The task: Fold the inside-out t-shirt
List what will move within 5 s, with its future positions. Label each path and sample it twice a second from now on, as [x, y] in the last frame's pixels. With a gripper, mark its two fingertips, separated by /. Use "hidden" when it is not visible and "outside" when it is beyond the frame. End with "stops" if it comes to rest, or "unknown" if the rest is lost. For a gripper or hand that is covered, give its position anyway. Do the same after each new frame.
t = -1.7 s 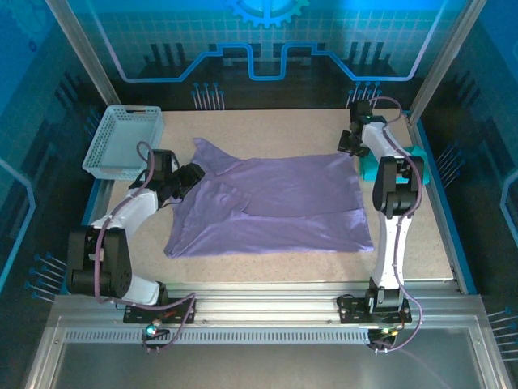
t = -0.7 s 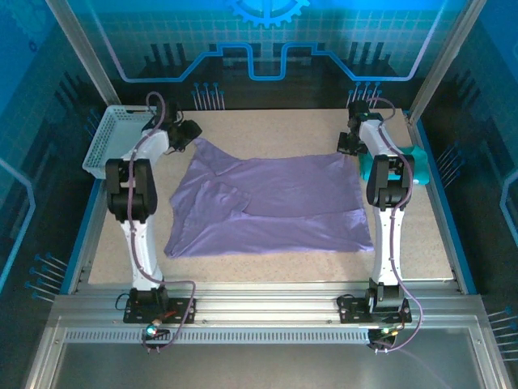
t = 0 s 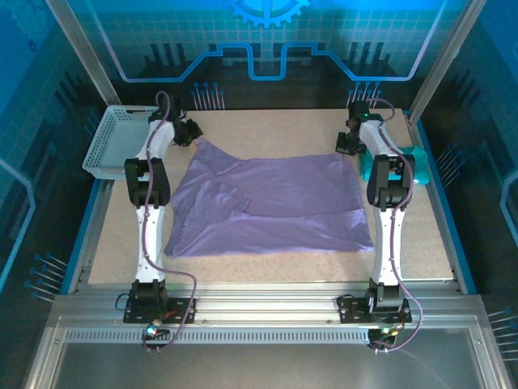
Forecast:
purple t-shirt: [265, 203] [265, 203] [266, 205] [266, 212] [267, 217] stops
robot's left gripper: [195, 140]/[199, 137] [198, 140]/[198, 140] [190, 131]/[191, 131] [182, 152]/[182, 152] [186, 181]/[186, 181] [180, 188]/[180, 188] [184, 196]/[184, 196] [185, 196]/[185, 195] [185, 194]/[186, 194] [186, 196]/[186, 196] [187, 210]/[187, 210]
robot's right gripper: [344, 153]/[344, 153] [343, 153]/[343, 153] [345, 140]/[345, 140] [356, 162]/[356, 162] [363, 182]/[363, 182] [361, 204]/[365, 204] [277, 194]/[300, 181] [194, 220]/[213, 197] [200, 209]/[222, 190] [220, 202]/[228, 195] [225, 213]/[225, 213]

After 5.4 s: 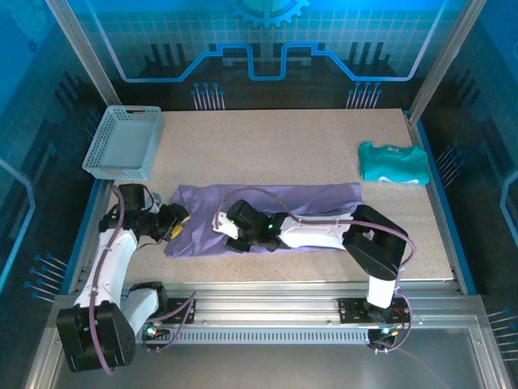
purple t-shirt: [267, 219] [267, 219] [267, 219] [267, 219] [267, 219] [267, 219] [267, 219] [268, 219] [271, 219] [258, 215] [245, 208]
robot's left gripper: [181, 227]/[188, 217] [197, 208]/[206, 199] [199, 212]/[207, 203] [199, 212]/[207, 204] [198, 212]/[207, 204] [196, 211]/[206, 202] [168, 213]/[187, 196] [188, 216]/[206, 205] [209, 216]/[211, 215] [190, 207]/[191, 207] [142, 174]/[142, 173]
robot's right gripper: [228, 241]/[233, 228] [236, 225]/[245, 218] [239, 231]/[241, 230] [241, 233]/[242, 233] [246, 236]/[253, 233] [233, 229]/[238, 226] [229, 224]/[238, 218] [242, 222]/[253, 218] [243, 221]/[254, 216] [262, 212]/[274, 208] [296, 202]/[310, 201]

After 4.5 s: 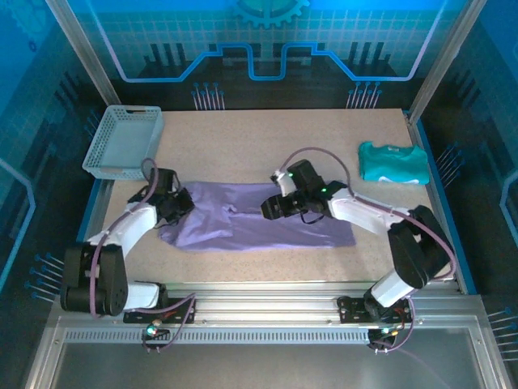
purple t-shirt: [258, 215] [245, 208] [232, 202] [230, 201] [231, 201] [232, 201] [234, 201] [234, 201] [235, 203] [257, 224] [257, 224]
robot's left gripper: [189, 207]/[190, 206] [142, 174]/[142, 173] [211, 178]/[214, 178] [235, 188]/[253, 184] [217, 220]/[235, 213] [234, 213]/[236, 212] [277, 215]/[288, 214] [221, 185]/[235, 179] [202, 210]/[215, 201] [260, 215]/[276, 213] [242, 173]/[260, 171]
robot's right gripper: [263, 212]/[274, 208] [296, 202]/[310, 201] [301, 202]/[315, 202] [301, 205]/[315, 205] [269, 185]/[281, 189] [269, 176]/[271, 177] [272, 163]/[279, 165] [283, 183]/[294, 184] [255, 212]/[265, 212] [305, 193]/[322, 195] [296, 199]/[315, 203]

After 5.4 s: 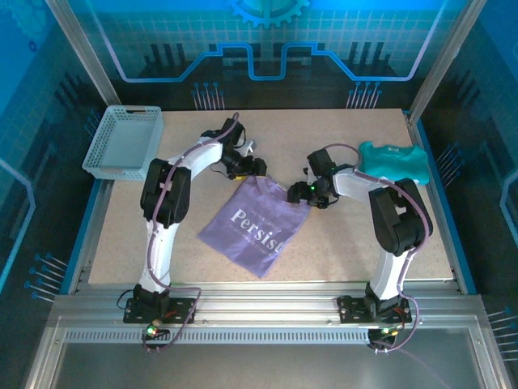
purple t-shirt: [257, 224] [257, 225] [256, 220] [257, 206] [262, 201] [266, 195] [265, 199] [265, 200] [265, 200] [263, 199] [304, 177]
robot's left gripper: [247, 178]/[263, 176] [257, 185]/[267, 182] [263, 185]/[263, 185] [245, 157]/[246, 157] [244, 93]/[244, 93] [242, 194]/[243, 194] [239, 187]/[239, 187] [222, 193]/[234, 188] [227, 209]/[238, 204] [233, 211]/[238, 208] [216, 197]/[230, 190]
robot's right gripper: [290, 201]/[308, 204] [293, 201]/[307, 204] [288, 195]/[290, 196] [288, 163]/[289, 164] [289, 87]/[290, 87] [279, 185]/[280, 185] [277, 177]/[278, 177] [281, 176]/[296, 172] [282, 196]/[302, 197] [276, 200]/[281, 201] [318, 162]/[320, 162]

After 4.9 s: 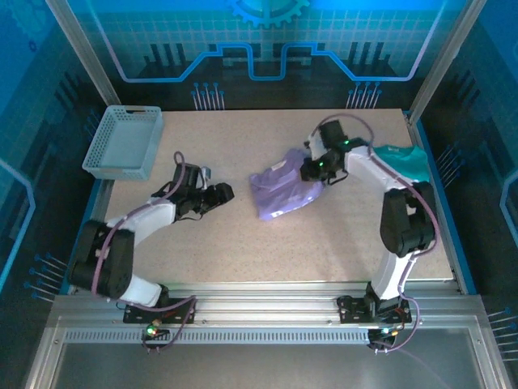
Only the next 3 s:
purple t-shirt: [287, 186] [372, 142] [391, 153] [398, 162] [401, 166] stops
robot's left gripper: [218, 203]/[232, 195] [214, 193]/[229, 186] [214, 194]/[229, 187] [214, 195]/[229, 188] [176, 192]/[202, 185] [165, 190]/[193, 188] [163, 183]/[191, 181]
robot's right gripper: [303, 177]/[304, 177] [369, 131]/[371, 130] [409, 142]/[411, 142] [400, 147]/[426, 145] [352, 183]/[384, 182] [341, 193]/[369, 191] [339, 183]/[367, 181]

